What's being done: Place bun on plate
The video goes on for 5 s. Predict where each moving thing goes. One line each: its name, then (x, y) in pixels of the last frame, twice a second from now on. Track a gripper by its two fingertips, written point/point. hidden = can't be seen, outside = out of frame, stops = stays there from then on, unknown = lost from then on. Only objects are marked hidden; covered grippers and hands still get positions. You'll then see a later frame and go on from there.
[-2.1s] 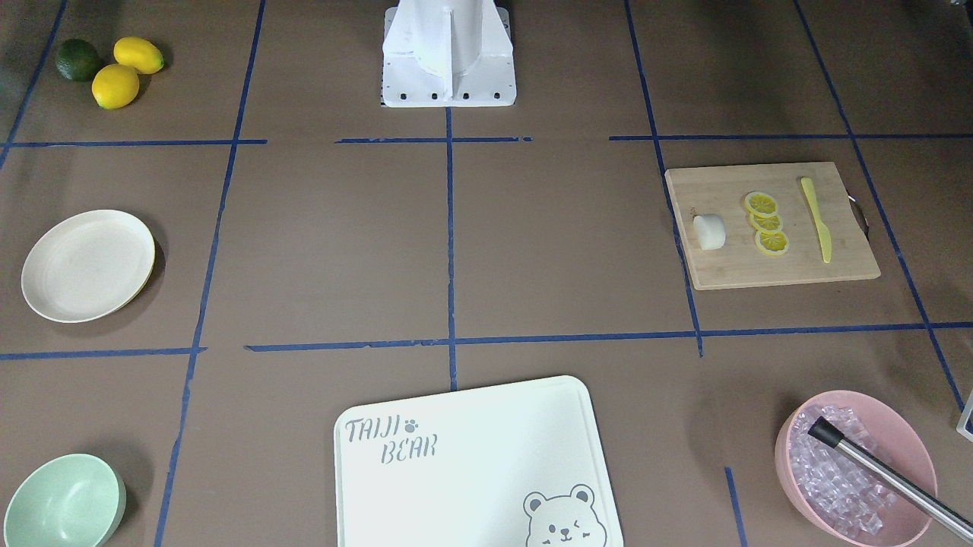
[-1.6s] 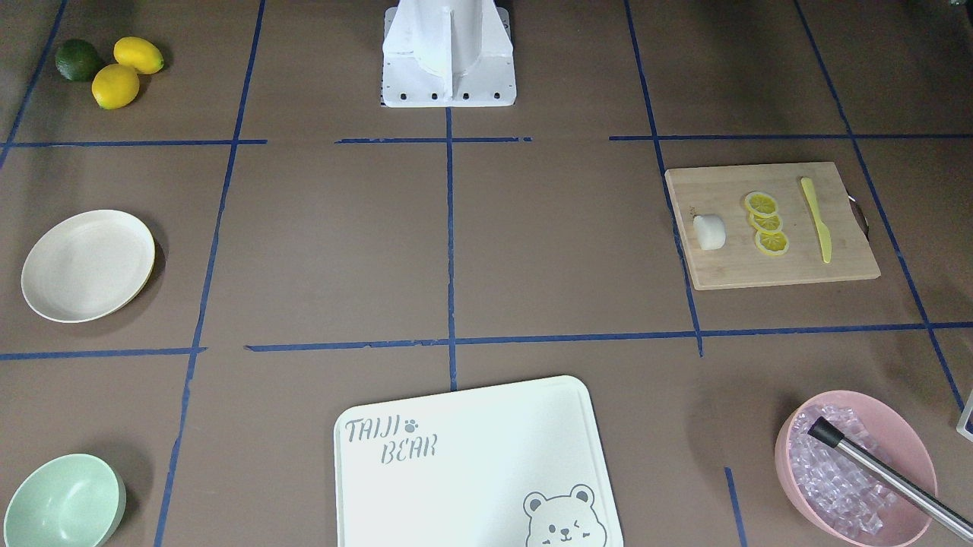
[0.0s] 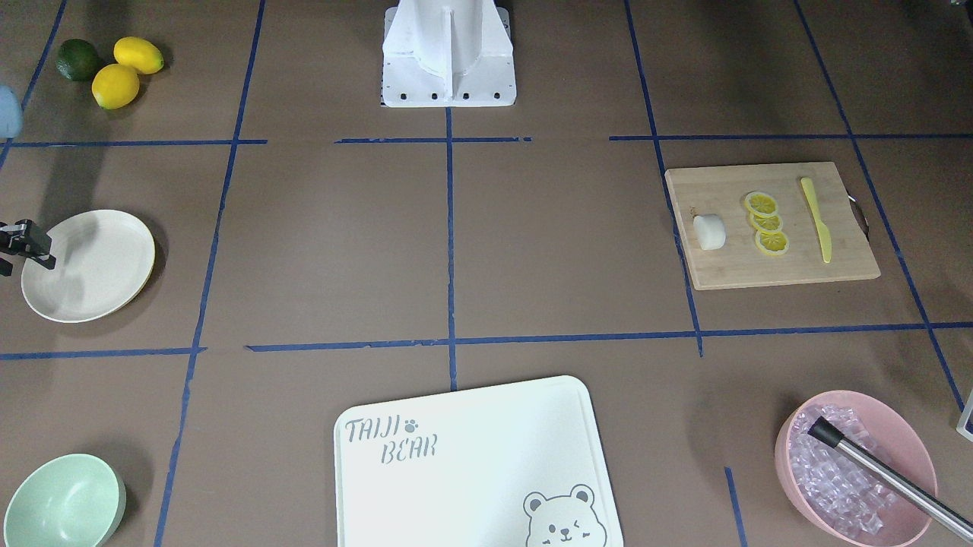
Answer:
cream round plate: (88, 266) (139, 272) (191, 278) (242, 283) (385, 275) (445, 259) (457, 254) stops
robot's left gripper: outside outside outside outside outside outside/(971, 155) outside/(971, 155) outside/(971, 155) outside/(944, 155) outside/(937, 156) outside/(938, 162)
robot's right gripper: (55, 265)/(14, 272) (44, 269)/(36, 270) (53, 269)/(50, 269) (166, 279)/(164, 279) (337, 271)/(334, 271) (397, 251)/(395, 251) (405, 245)/(393, 246) (373, 268)/(327, 268) (217, 289)/(149, 297) outside outside

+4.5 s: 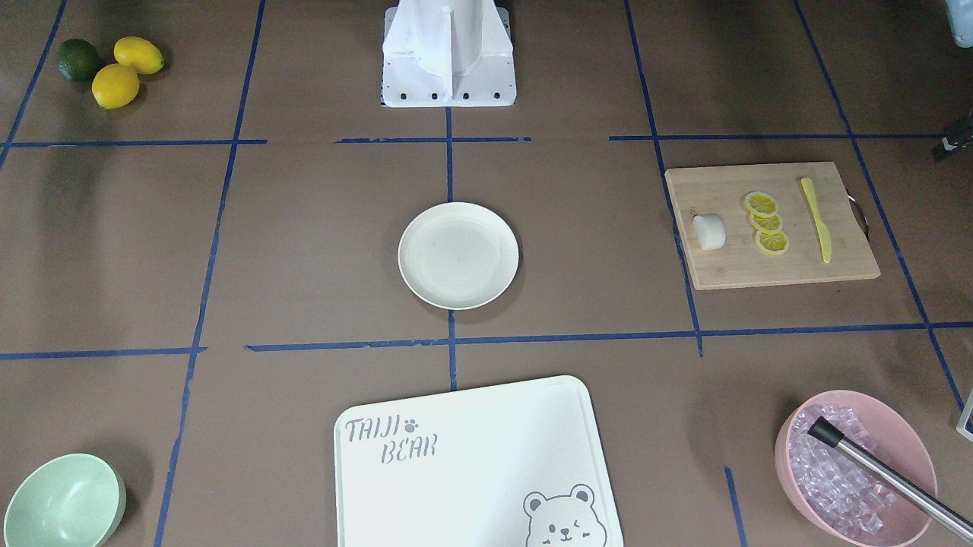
small white bun: (708, 231) (708, 231) (708, 231) (708, 231) (708, 231) (708, 232) (708, 233) (687, 234) (615, 235) (495, 239) (452, 241)
robot's left gripper: outside/(937, 156) outside/(938, 163) (944, 207)/(883, 183) (816, 204)/(765, 191) (759, 218)/(708, 217) (739, 236)/(691, 233) (721, 236)/(691, 234) (704, 233)/(691, 232) (613, 229)/(599, 229) (479, 234)/(464, 236) (458, 244)/(442, 245)

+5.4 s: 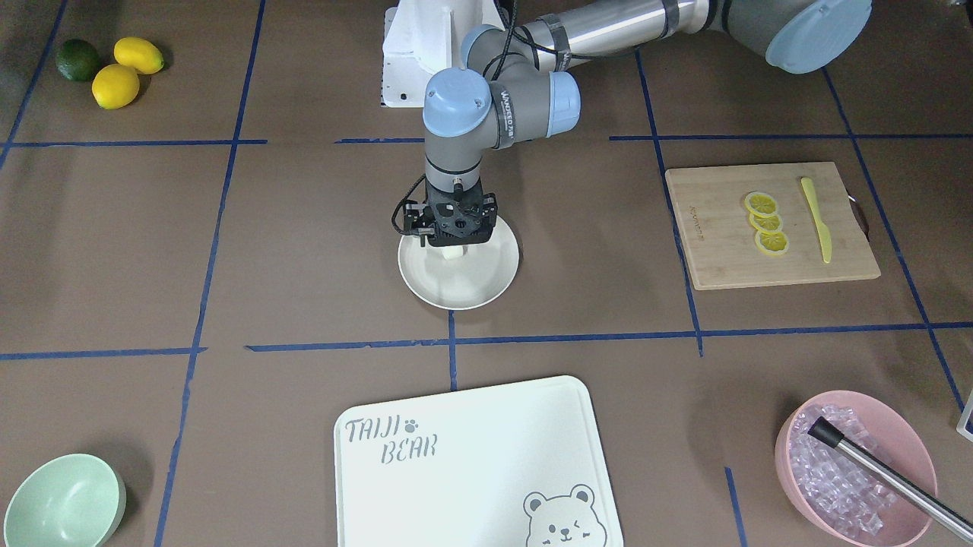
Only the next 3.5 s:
robot's left gripper: (472, 239)/(425, 243) (534, 233)/(482, 233) (738, 213)/(682, 203) outside/(923, 202) outside stops

